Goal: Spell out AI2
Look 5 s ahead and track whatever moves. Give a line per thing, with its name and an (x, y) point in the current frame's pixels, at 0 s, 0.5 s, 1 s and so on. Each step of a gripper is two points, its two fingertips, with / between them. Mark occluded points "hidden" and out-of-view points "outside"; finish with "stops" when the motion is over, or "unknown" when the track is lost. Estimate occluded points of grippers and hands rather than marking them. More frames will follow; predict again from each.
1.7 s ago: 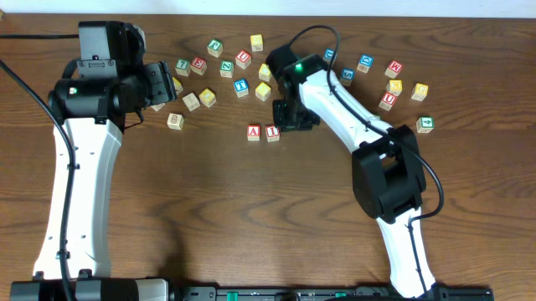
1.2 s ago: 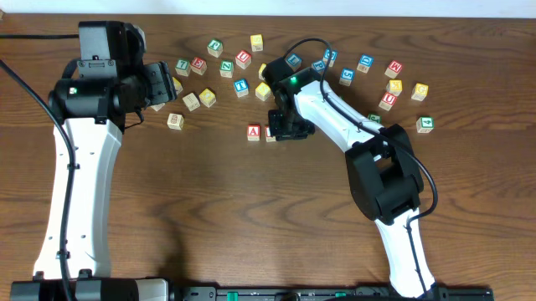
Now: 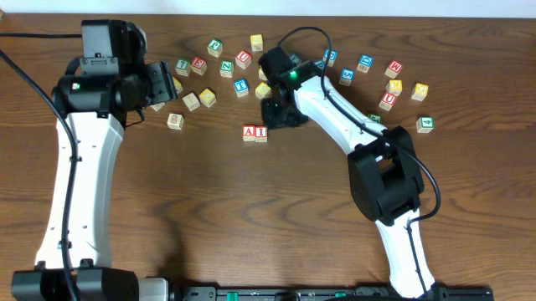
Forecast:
robot's left gripper: (139, 86)/(169, 80) (94, 93)/(124, 82) (94, 96)/(125, 85) stops
robot's right gripper: (270, 125)/(282, 124) (226, 125)/(232, 123) (228, 124)/(234, 122) (230, 123)/(237, 121) (233, 128)/(239, 127) (236, 128)/(243, 128) (241, 115)/(249, 114) (277, 139)/(277, 139) (272, 143)/(272, 143) (265, 148)/(265, 148) (266, 144)/(266, 144)

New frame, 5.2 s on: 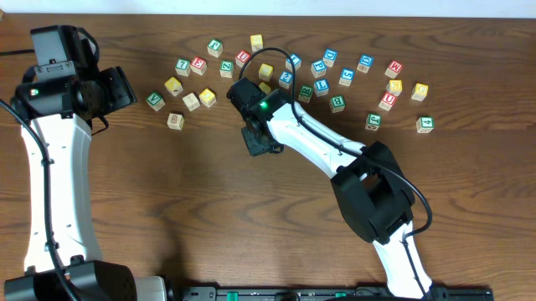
robot's right gripper: (266, 143)/(266, 143) (266, 142)/(266, 142) (269, 121)/(269, 121) (307, 95)/(318, 95) (322, 76)/(339, 77) (319, 62)/(340, 63) (290, 51)/(310, 53) (279, 58)/(300, 63) (280, 65)/(298, 70) (282, 75)/(296, 79) (283, 77)/(293, 79)

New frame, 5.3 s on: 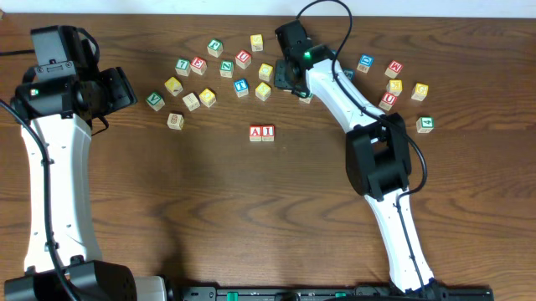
blue number 2 block: (287, 82) (289, 84) (290, 84) (290, 83) hidden hidden hidden (297, 117) (295, 134) (288, 132) (286, 134)
robot's right gripper: (284, 79)/(294, 80) (292, 63)/(305, 64) (278, 64)/(297, 65) (280, 69)/(298, 69) (281, 80)/(294, 80) (279, 84)/(287, 83) (286, 83)/(294, 82) (293, 128)/(301, 127) (293, 135)/(301, 134) (283, 129)/(292, 128) (280, 135)/(293, 134)

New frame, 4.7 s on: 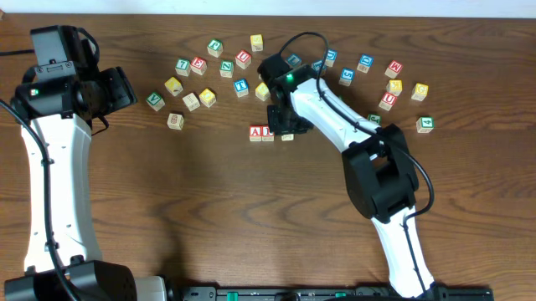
robot's right gripper: (281, 132)/(293, 131) (280, 135)/(294, 134) (284, 134)/(298, 132) (288, 132)/(299, 132) (294, 110)/(308, 109) (303, 129)/(315, 128) (307, 145)/(320, 145) (302, 146)/(316, 146) (301, 144)/(313, 144) (307, 132)/(320, 133) (300, 131)/(313, 132)

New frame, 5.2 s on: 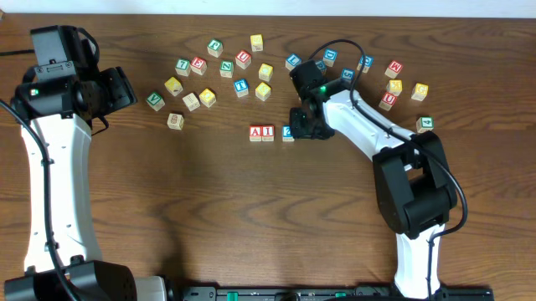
robot's right gripper: (296, 132)/(310, 133) (291, 132)/(304, 132) (292, 137)/(306, 137) (287, 146)/(301, 146) (285, 143)/(299, 143) (291, 147)/(305, 147) (295, 135)/(308, 136) (293, 132)/(307, 132) (290, 133)/(304, 133) stops

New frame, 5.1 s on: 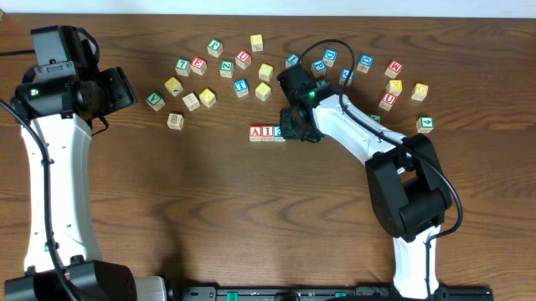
robot's left gripper: (95, 100)/(126, 89) (95, 100)/(126, 89) (95, 100)/(126, 89) (70, 85)/(120, 72) (70, 89)/(121, 76) stops
robot's right gripper: (288, 131)/(302, 131) (287, 130)/(302, 130) (294, 130)/(312, 131) (313, 100)/(338, 100) (368, 84)/(419, 89) (390, 103)/(446, 108) (418, 84)/(475, 97) (421, 137)/(468, 150) (402, 163)/(444, 172) stops

